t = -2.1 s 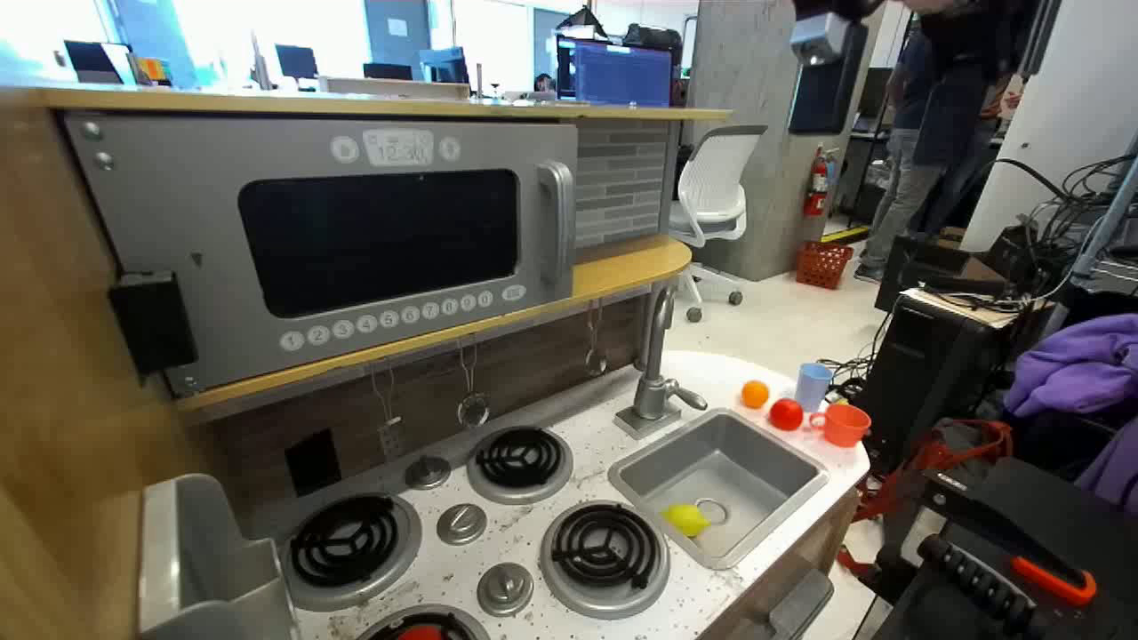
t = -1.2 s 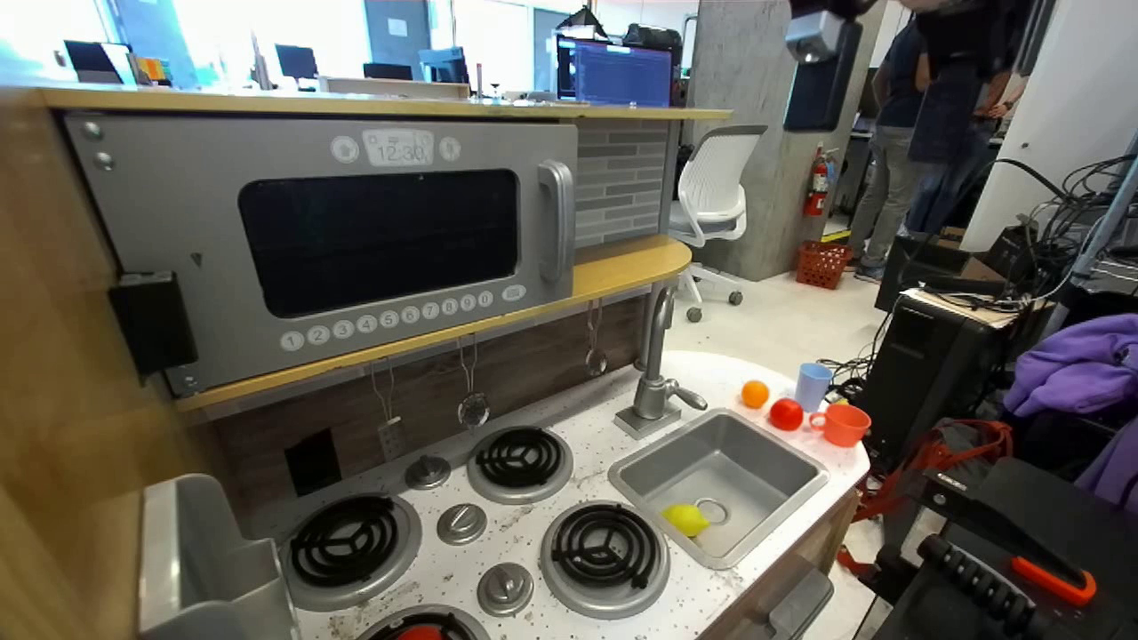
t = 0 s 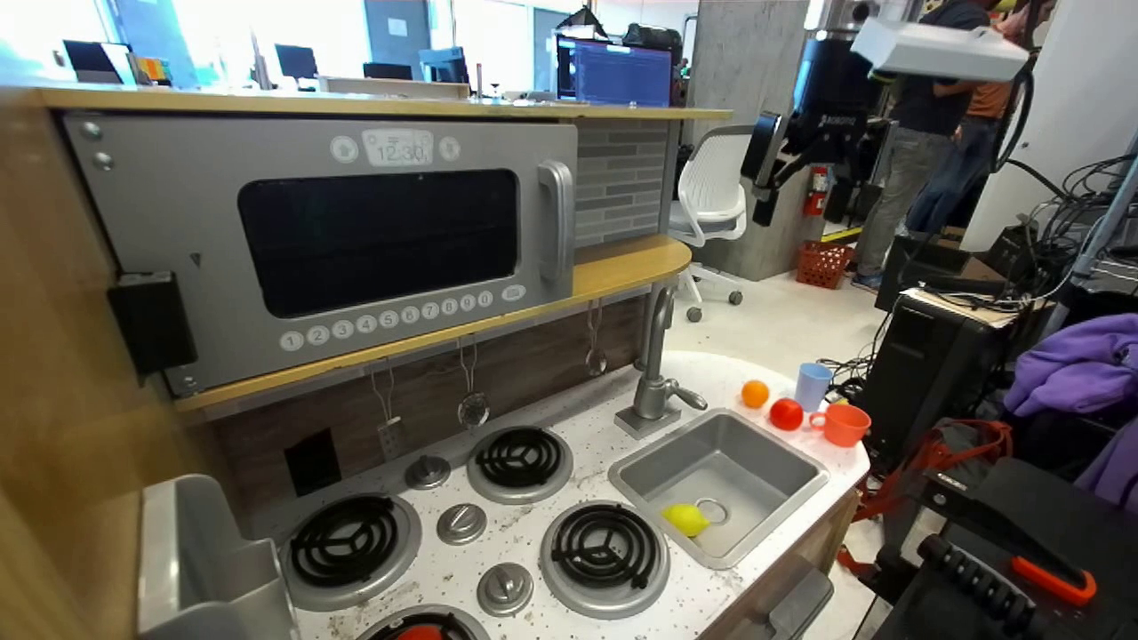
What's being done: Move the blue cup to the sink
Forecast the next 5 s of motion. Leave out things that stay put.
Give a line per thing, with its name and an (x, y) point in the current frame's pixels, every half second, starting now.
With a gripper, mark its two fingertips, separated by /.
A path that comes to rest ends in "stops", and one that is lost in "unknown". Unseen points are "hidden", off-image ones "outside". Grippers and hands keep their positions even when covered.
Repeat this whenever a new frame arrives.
gripper: (830, 220)/(765, 225) (846, 246)/(789, 252) (855, 271)/(805, 278) (840, 296)/(794, 306) (835, 308)/(792, 322) (832, 339)/(791, 356) (829, 353)/(790, 372) (828, 357)/(791, 378) (831, 367)/(795, 391) (824, 364)/(789, 387) (822, 361)/(786, 384)

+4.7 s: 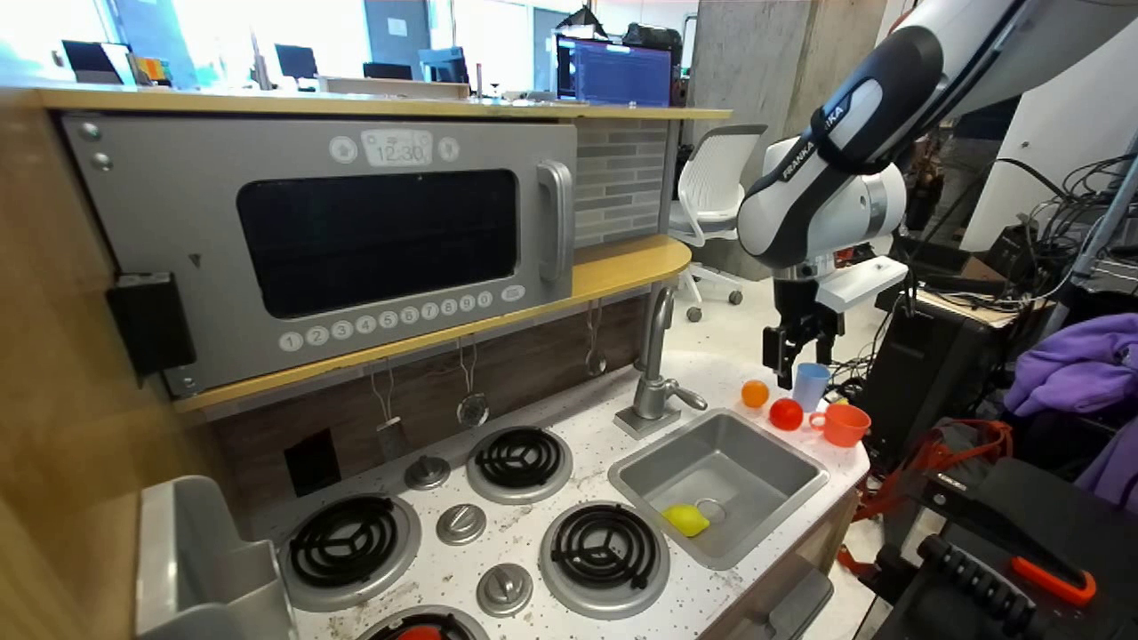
blue cup: (809, 386) (809, 386) (809, 386) (809, 386) (804, 386) (804, 381) (785, 346) (781, 340) (780, 362) (778, 391) (777, 419)
gripper: (824, 364)/(789, 387) (821, 361)/(785, 384) (817, 365)/(779, 388) (812, 379)/(773, 400) (800, 389)/(783, 398) (797, 384)/(795, 385) (779, 350)/(778, 351) (770, 336)/(768, 336) (795, 369)/(794, 371) (795, 392)/(795, 393) (780, 423)/(781, 424)

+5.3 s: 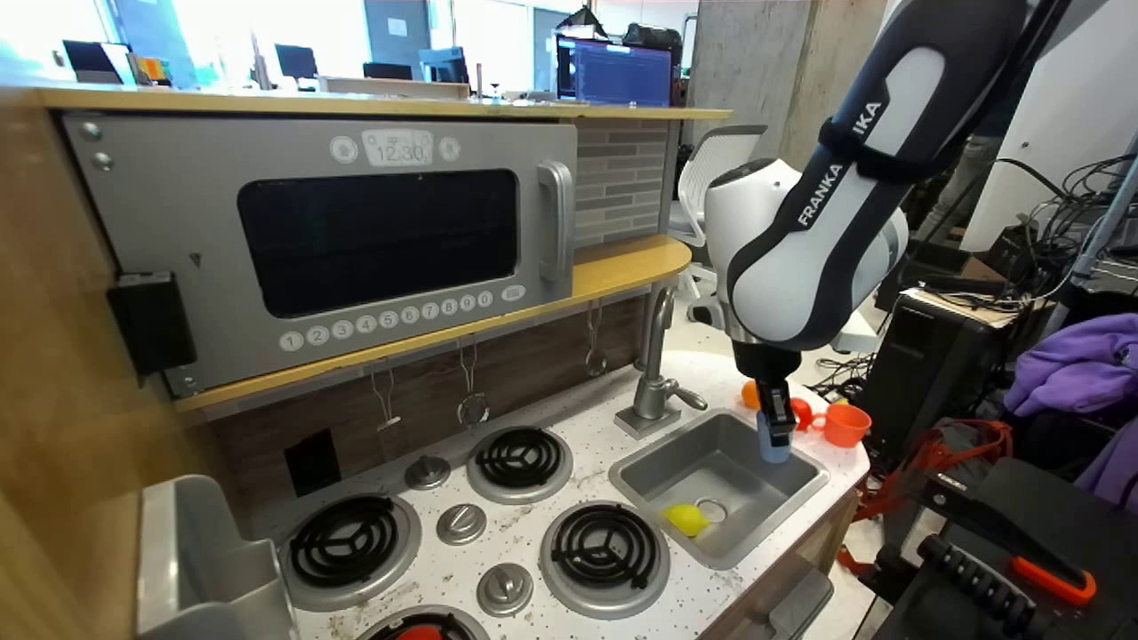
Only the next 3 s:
blue cup: (775, 436) (750, 444) (738, 469) (738, 472) stops
gripper: (779, 440)/(780, 441) (755, 447)/(756, 449) (740, 472)/(740, 474) (739, 476)/(739, 481) (728, 473)/(715, 500) (736, 415)/(704, 449) (768, 346)/(723, 365)

